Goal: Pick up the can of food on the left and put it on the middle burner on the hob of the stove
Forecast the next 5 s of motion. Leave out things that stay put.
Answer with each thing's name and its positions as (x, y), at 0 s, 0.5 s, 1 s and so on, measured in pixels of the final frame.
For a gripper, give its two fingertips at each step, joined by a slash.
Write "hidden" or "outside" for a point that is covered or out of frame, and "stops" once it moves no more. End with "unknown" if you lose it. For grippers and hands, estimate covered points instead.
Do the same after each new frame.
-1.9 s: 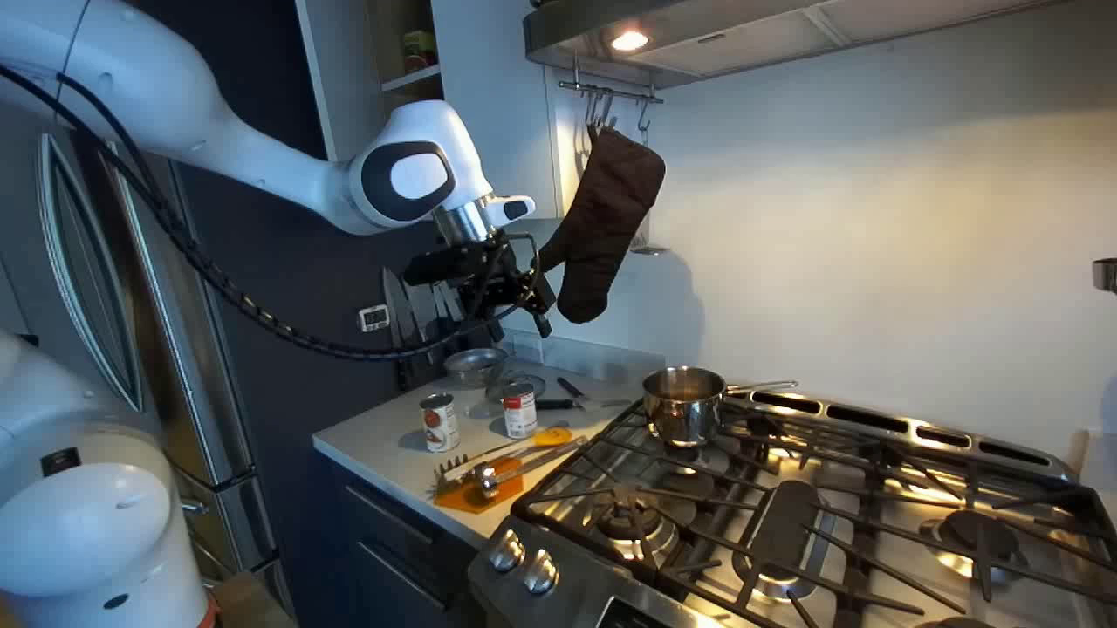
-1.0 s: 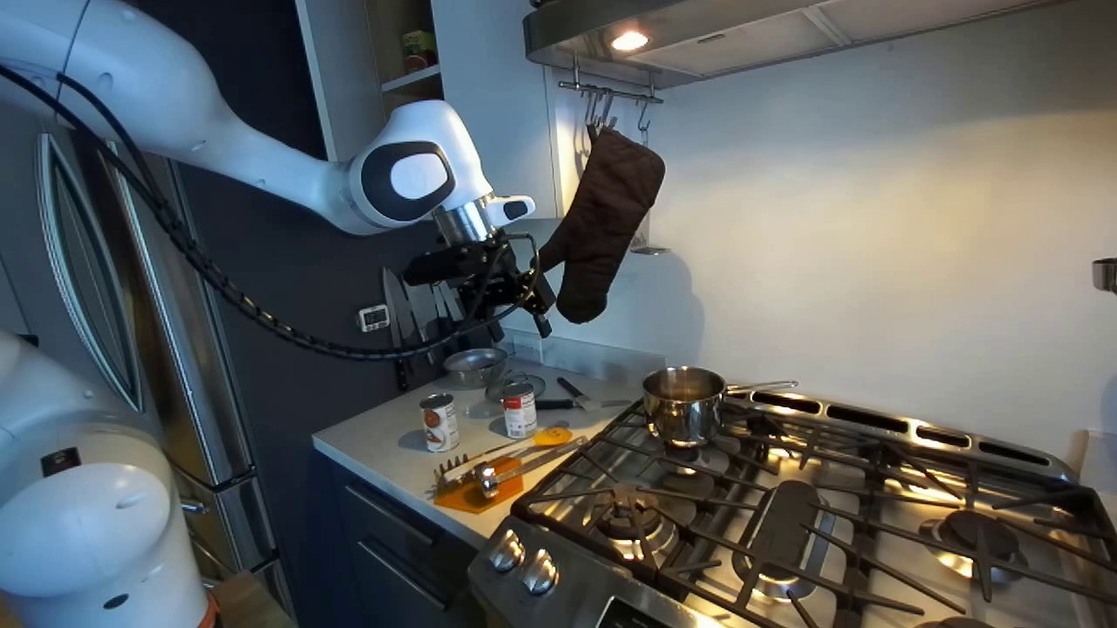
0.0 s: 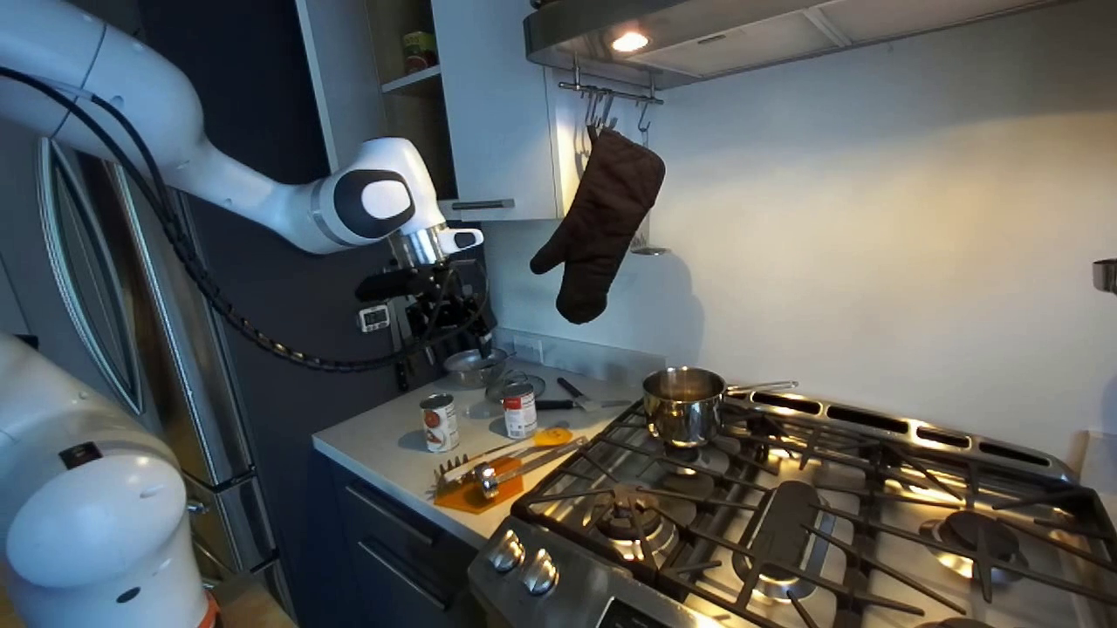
gripper: (488, 356)/(446, 361) (420, 382)/(381, 383) (413, 376)/(374, 377) (424, 374)/(387, 373) (425, 372)/(388, 372) (436, 382)/(400, 380) (441, 394)/(408, 388) (446, 399)/(413, 393) (451, 404)/(418, 398) (454, 409)/(421, 404) (456, 411)/(426, 408)

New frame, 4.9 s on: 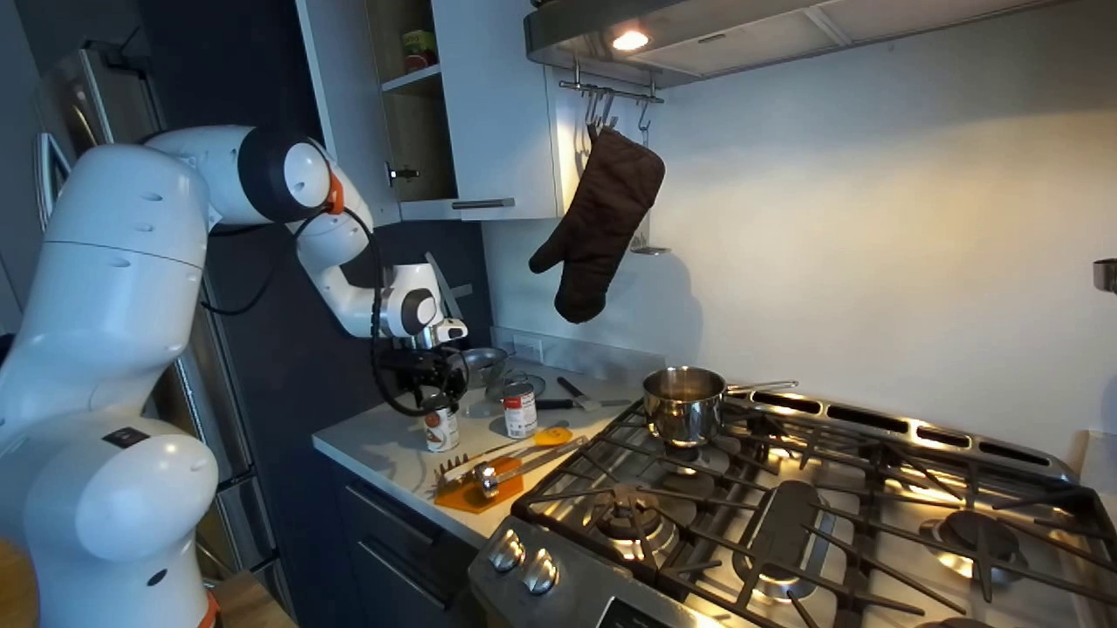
white food can with tomato label: (440, 422) (440, 422) (435, 413) (445, 388) (472, 364) (503, 347) (538, 340) (570, 340) (581, 340) (592, 334) (632, 324)
gripper: (456, 410)/(424, 406) (456, 411)/(429, 408) (448, 410)/(423, 405) (454, 374)/(431, 368) (490, 353)/(471, 341) (516, 335)/(500, 319) (546, 334)/(533, 314) (587, 340)/(577, 315) (587, 339)/(577, 315) (590, 341)/(580, 316) (629, 317)/(625, 292)

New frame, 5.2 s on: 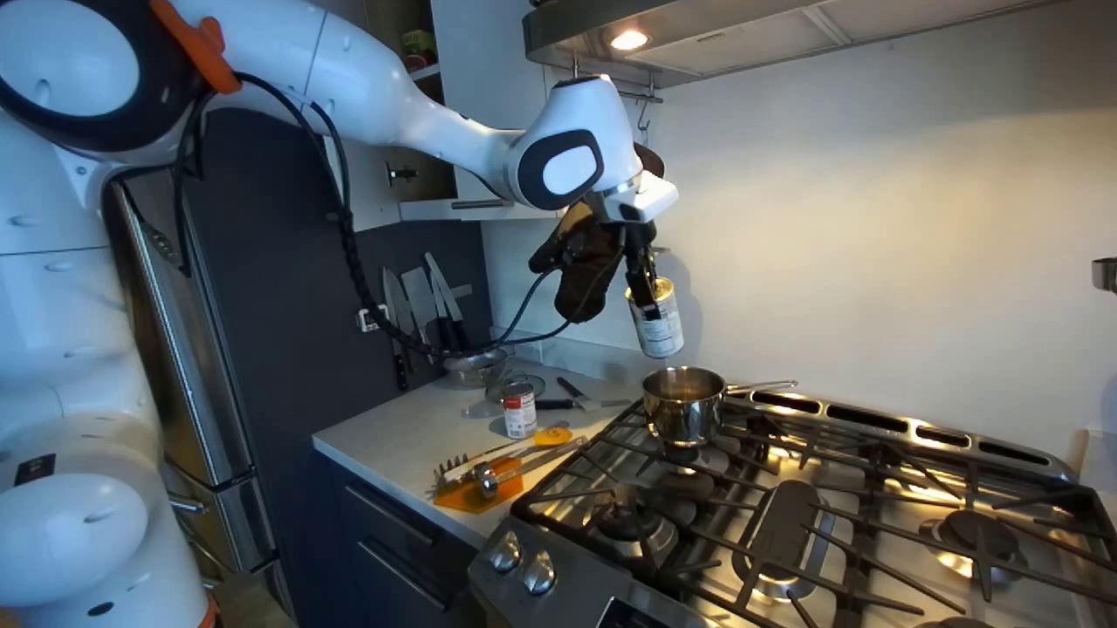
white food can with tomato label: (656, 319) (725, 357) (754, 401) (753, 402) (770, 447) (766, 491) (759, 518) (757, 513) (759, 517) (759, 523) (759, 529)
gripper: (656, 319)/(655, 293) (723, 351)/(728, 324) (751, 396)/(759, 368) (748, 396)/(756, 368) (767, 440)/(777, 410) (772, 500)/(784, 468) (758, 513)/(767, 479) (754, 506)/(762, 472) (757, 516)/(764, 480) (757, 523)/(764, 488) (758, 526)/(766, 490)

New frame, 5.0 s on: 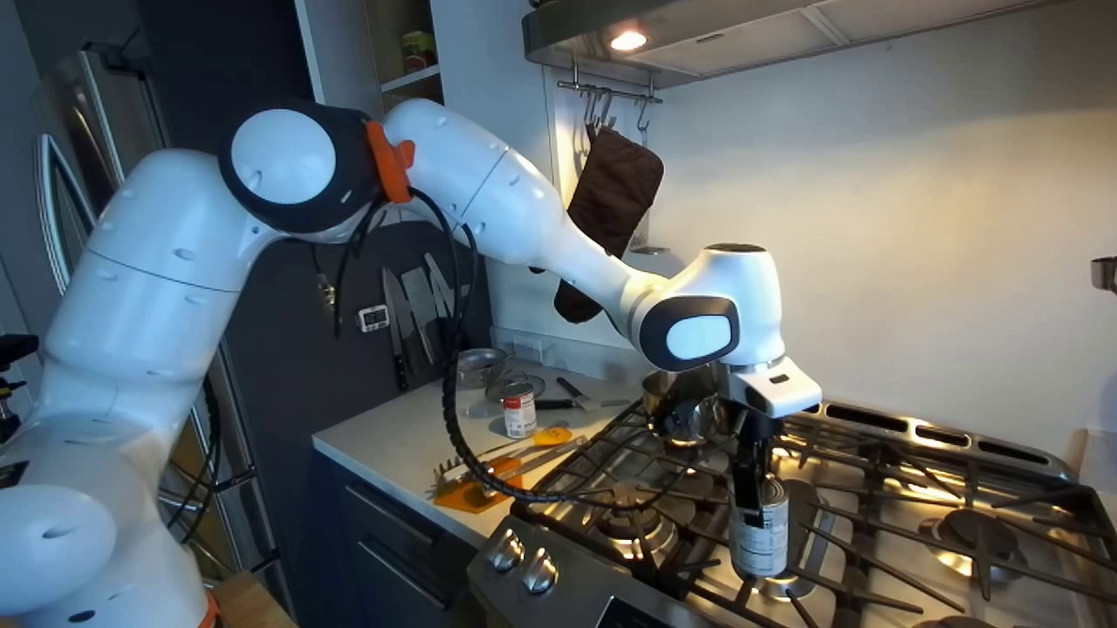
white food can with tomato label: (759, 529) (763, 525) (764, 526) (764, 526) (753, 525) (742, 525) (736, 525) (735, 526) (735, 526) (733, 517) (743, 510)
gripper: (758, 526)/(766, 490) (763, 524)/(770, 488) (765, 522)/(772, 481) (770, 524)/(772, 483) (759, 527)/(745, 483) (744, 529)/(726, 486) (736, 524)/(718, 482) (745, 520)/(725, 479) (745, 522)/(727, 486) (743, 516)/(726, 481) (749, 505)/(734, 470)

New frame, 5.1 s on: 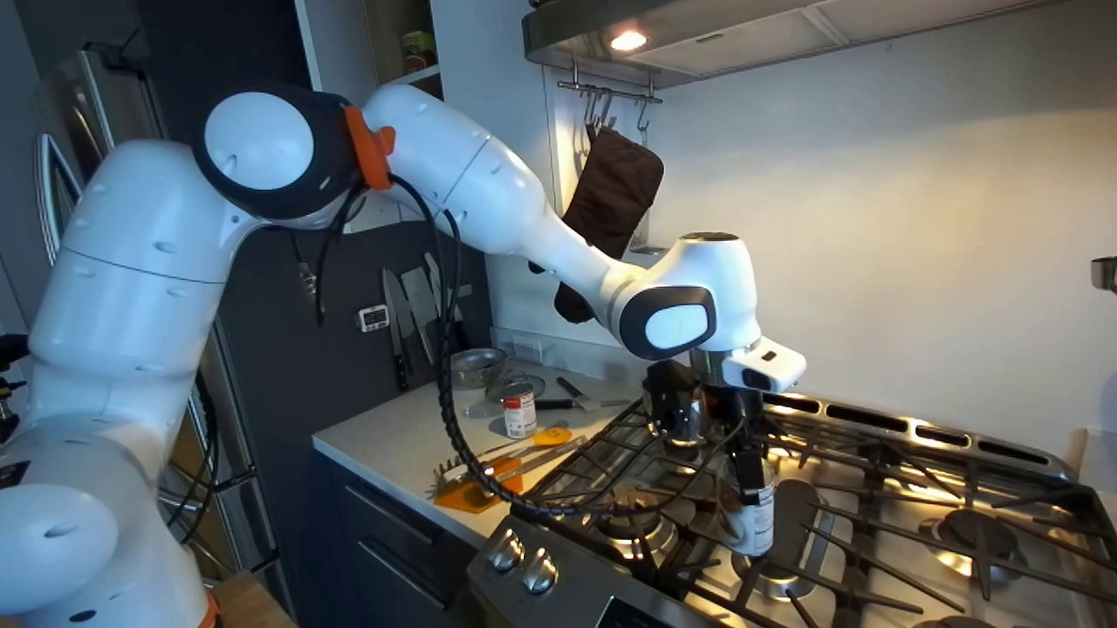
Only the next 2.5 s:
white food can with tomato label: (747, 508) (758, 513) (766, 522) stops
gripper: (753, 504)/(738, 470) (764, 510)/(751, 474) (772, 518)/(760, 482) (777, 516)/(763, 475) (783, 506)/(767, 465) (785, 509)/(759, 468)

